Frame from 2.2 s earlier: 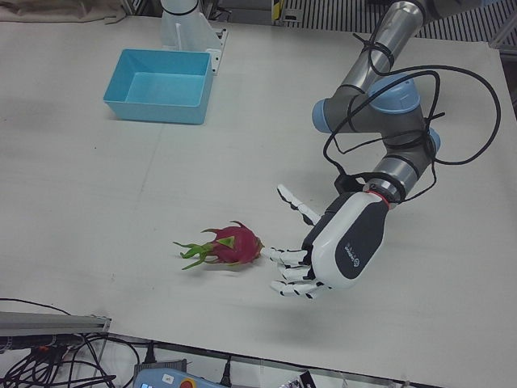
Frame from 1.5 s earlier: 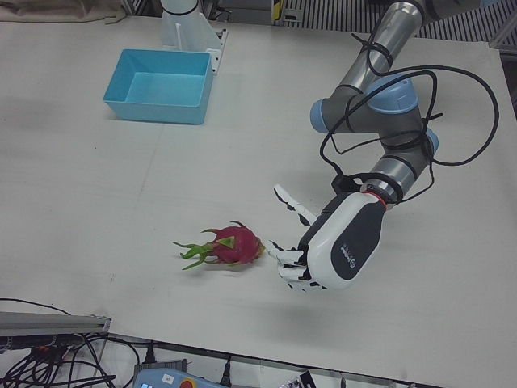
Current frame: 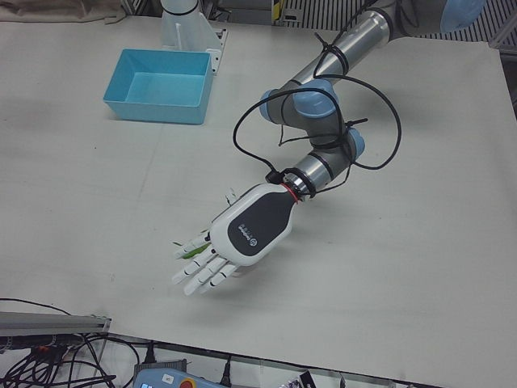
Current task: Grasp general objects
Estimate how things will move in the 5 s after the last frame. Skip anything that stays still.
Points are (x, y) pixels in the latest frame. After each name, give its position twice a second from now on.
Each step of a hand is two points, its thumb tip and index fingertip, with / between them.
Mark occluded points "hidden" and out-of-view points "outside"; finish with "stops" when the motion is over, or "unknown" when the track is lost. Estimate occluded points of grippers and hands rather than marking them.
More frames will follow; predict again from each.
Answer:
white five-fingered robot hand: (229, 192)/(175, 255) (217, 184)/(162, 252) (208, 182)/(154, 254) (206, 188)/(155, 266) (207, 195)/(160, 276) (222, 201)/(182, 285) (226, 207)/(187, 285) (229, 214)/(191, 285) (233, 220)/(196, 285) (231, 223)/(202, 277) (229, 225)/(207, 269)

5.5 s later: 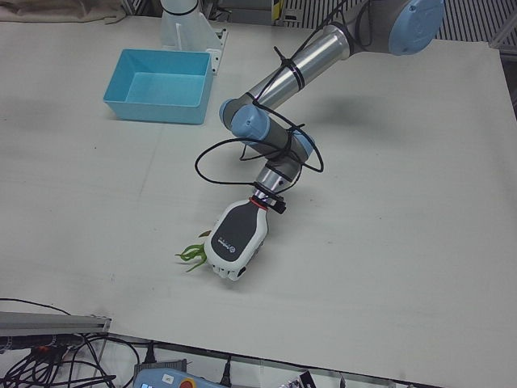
pink dragon fruit with green leaves: (226, 247) (200, 218) (175, 188) (157, 151) (142, 110) (127, 70) (118, 53) (115, 44) (137, 69) (149, 79) (155, 79)
white five-fingered robot hand: (227, 228)/(212, 262) (198, 200)/(182, 232) (170, 171)/(152, 202) (153, 134)/(134, 162) (139, 95)/(118, 119) (124, 55)/(102, 76) (117, 39)/(94, 58) (111, 27)/(85, 43) (110, 31)/(71, 38) (107, 41)/(62, 52) (103, 57)/(57, 80)

